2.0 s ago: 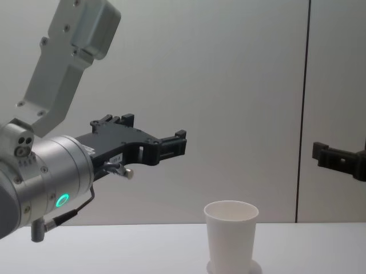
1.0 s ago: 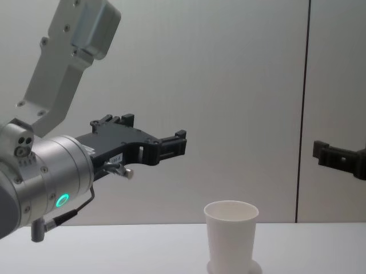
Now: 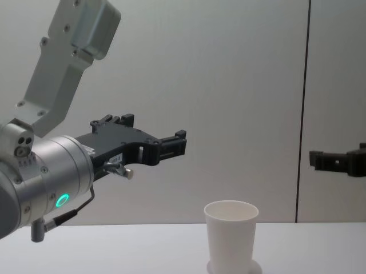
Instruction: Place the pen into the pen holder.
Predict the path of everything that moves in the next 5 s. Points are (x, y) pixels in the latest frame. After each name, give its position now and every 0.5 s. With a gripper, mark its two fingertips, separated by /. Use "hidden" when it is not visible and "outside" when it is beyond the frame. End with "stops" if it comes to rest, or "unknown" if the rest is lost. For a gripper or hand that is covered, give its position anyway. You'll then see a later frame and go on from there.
right gripper: (313, 159)/(364, 151) (313, 183)/(362, 173) (316, 204)/(364, 193) (319, 221)/(365, 209) (323, 238)/(365, 224) (327, 254)/(365, 239) (327, 267)/(365, 252) (323, 272)/(365, 258) (320, 273)/(362, 262) (323, 273)/(353, 270) (330, 273)/(345, 273)

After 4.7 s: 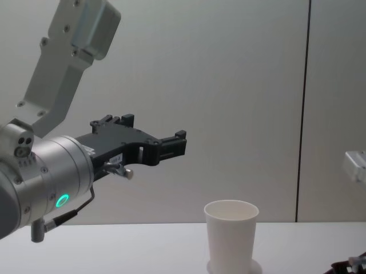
black marker with red ends: hidden hidden hidden (348, 266) (344, 237) (333, 195) (310, 154) (280, 130) (258, 129) (244, 138) (239, 150)
right gripper: (324, 273)/(350, 273) (334, 273)/(342, 273) (335, 273)/(342, 273) (329, 248)/(337, 244) (321, 207)/(330, 204) (308, 161)/(319, 159) (291, 119)/(303, 118) (265, 95)/(277, 94) (244, 95)/(257, 93) (230, 105)/(243, 103) (225, 117)/(238, 116)

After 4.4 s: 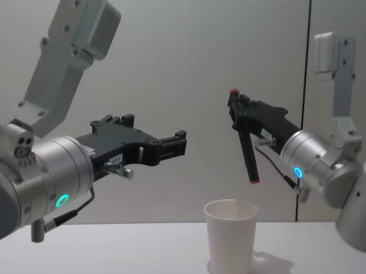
black marker with red ends: (245, 136) (240, 148) (235, 160) (231, 180) (226, 205) (222, 225) stops
right gripper: (231, 103)/(244, 101) (226, 115)/(239, 113) (222, 127)/(235, 125) (216, 135)/(235, 133) (210, 141)/(239, 137) (207, 145)/(245, 140) (222, 140)/(261, 135) (250, 133)/(290, 130) (283, 132)/(323, 128) (310, 136)/(344, 131) (337, 139)/(365, 135)

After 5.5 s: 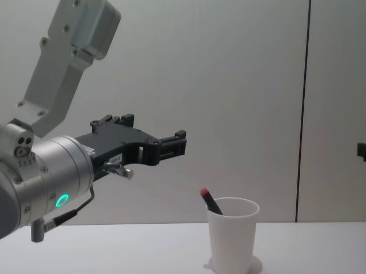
left gripper: (129, 122)/(182, 140) (129, 122)/(182, 140) (121, 136)/(175, 152) (114, 149)/(168, 164) (107, 167)/(162, 180) (103, 200)/(158, 211) (100, 234)/(155, 241) (99, 269)/(152, 270) outside outside outside

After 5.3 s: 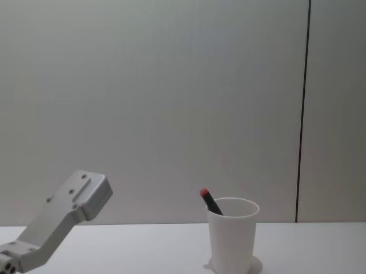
black and clear click pen: hidden hidden hidden hidden hidden (116, 265) (111, 226) (134, 179) (164, 135) (206, 112) (248, 109)
left gripper: outside outside outside outside outside outside (86, 236)/(97, 241) (107, 199)/(117, 204) (135, 157)/(145, 162) (173, 137)/(184, 143) (211, 134)/(221, 142)

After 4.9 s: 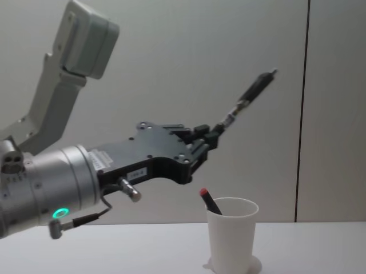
black and clear click pen: (240, 107) (279, 118) (299, 123) (309, 122) (315, 122) stops
left gripper: (204, 132)/(213, 140) (238, 142)/(247, 151) (256, 145)/(264, 154) (265, 145)/(272, 153) (270, 145)/(277, 153) (273, 145)/(280, 154) stops

